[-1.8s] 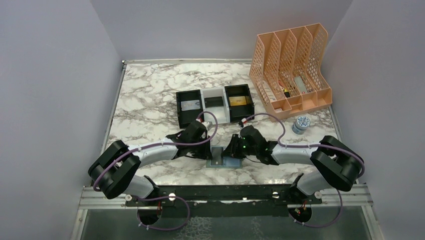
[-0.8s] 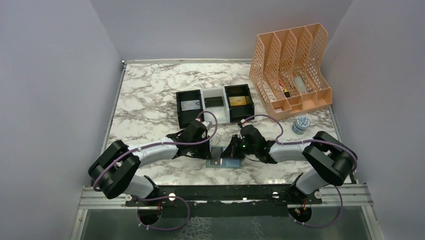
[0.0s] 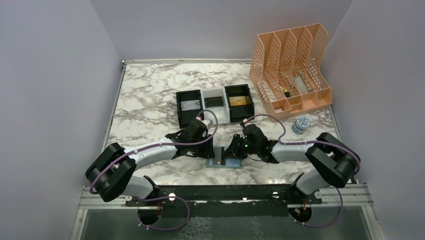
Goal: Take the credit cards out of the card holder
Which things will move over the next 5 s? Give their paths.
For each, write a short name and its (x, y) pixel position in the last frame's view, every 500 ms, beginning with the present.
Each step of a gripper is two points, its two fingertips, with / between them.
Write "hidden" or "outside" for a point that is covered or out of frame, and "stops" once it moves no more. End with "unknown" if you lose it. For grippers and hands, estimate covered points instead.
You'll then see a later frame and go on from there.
black credit card: (218, 156) (218, 156) (221, 156) (222, 156) (223, 156) (224, 156) (225, 156) (226, 156) (227, 153) (230, 149) (232, 147)
robot's right gripper: (223, 155)/(225, 155) (223, 154)/(226, 155) (224, 154)/(225, 154) (225, 154)/(226, 155) (226, 154)/(226, 155) (226, 154)/(228, 155) (225, 156)/(225, 156) (227, 155)/(228, 155) (225, 155)/(226, 156) (227, 152)/(228, 153) (234, 148)/(234, 148)

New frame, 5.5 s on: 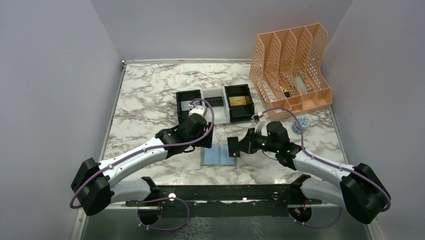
robot's left gripper: (193, 136)/(210, 139) (156, 121)/(177, 118) (150, 124)/(171, 121) (146, 123)/(168, 120) stops
robot's right gripper: (234, 146)/(234, 146) (237, 139)/(238, 139) (233, 113)/(234, 113) (217, 104)/(218, 103) (210, 101)/(210, 100) (214, 101)/(214, 100) (215, 99)/(215, 98) (213, 99)/(213, 97) (214, 103)/(215, 96) (214, 105)/(215, 97) (214, 108)/(215, 99)

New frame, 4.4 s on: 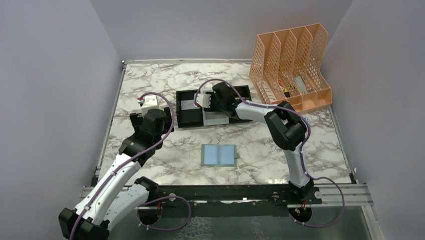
robot's left gripper: (144, 124)/(166, 120) (145, 124)/(167, 121) (145, 124)/(167, 121) (147, 123)/(169, 121) (193, 139)/(208, 141) (203, 153)/(214, 154) (206, 156)/(213, 156) (209, 155)/(213, 156) (214, 154)/(217, 154) (217, 154)/(218, 154) (206, 153)/(211, 153)
robot's right gripper: (214, 105)/(215, 97) (214, 109)/(215, 99) (218, 104)/(226, 95) (229, 135)/(238, 132) (234, 151)/(240, 152) (233, 154)/(239, 155) stops

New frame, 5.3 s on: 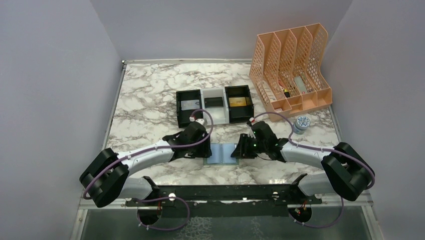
blue card holder: (221, 154) (225, 153) (230, 152) (230, 152) (230, 152) (230, 152) (229, 152) (226, 153) stops
robot's left gripper: (202, 153)/(211, 154) (209, 154)/(212, 154) (213, 156)/(215, 156) (213, 156)/(215, 156) (213, 156)/(215, 156) (213, 156)/(215, 156) (212, 156)/(214, 156) (210, 156)/(211, 156) (203, 153)/(206, 154) (189, 142)/(207, 144) (151, 119)/(174, 116)
robot's right gripper: (232, 155)/(237, 156) (229, 154)/(233, 155) (231, 151)/(233, 152) (238, 150)/(247, 150) (236, 150)/(242, 151) (233, 152)/(236, 153) (239, 150)/(242, 150) (239, 150)/(246, 150) (227, 149)/(233, 147) (230, 132)/(241, 128) (255, 101)/(273, 97)

